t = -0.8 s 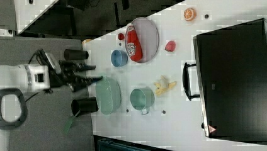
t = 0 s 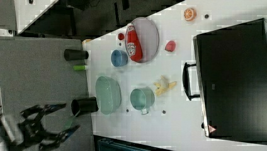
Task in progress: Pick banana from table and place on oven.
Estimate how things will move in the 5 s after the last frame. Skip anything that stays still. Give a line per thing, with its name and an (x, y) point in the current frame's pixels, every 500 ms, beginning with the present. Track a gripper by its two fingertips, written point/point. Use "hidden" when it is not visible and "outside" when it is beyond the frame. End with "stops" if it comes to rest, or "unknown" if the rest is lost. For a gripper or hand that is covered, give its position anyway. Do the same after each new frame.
peeled toy banana: (164, 86) (164, 86) (164, 86) (164, 86) (164, 87) (162, 85) (159, 82) (123, 81) (102, 78) (121, 77) (190, 86)
black robot gripper: (66, 105)/(80, 126) (98, 93)/(110, 110) (130, 80)/(141, 95) (149, 79)/(159, 93) (158, 85)/(169, 98) (157, 86)/(167, 96) (155, 86)/(163, 92) (118, 85)/(128, 92) (97, 83)/(110, 89) (115, 85)/(130, 92) (184, 96)/(198, 104)

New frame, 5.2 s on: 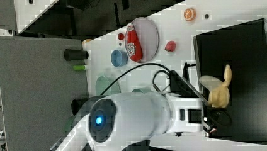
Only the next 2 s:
peeled toy banana: (218, 89) (220, 102) (219, 105) (217, 108) (217, 109)
black robot gripper: (211, 101)/(225, 108) (203, 96)/(217, 101) (151, 96)/(163, 106) (92, 97)/(103, 112) (62, 97)/(71, 115)

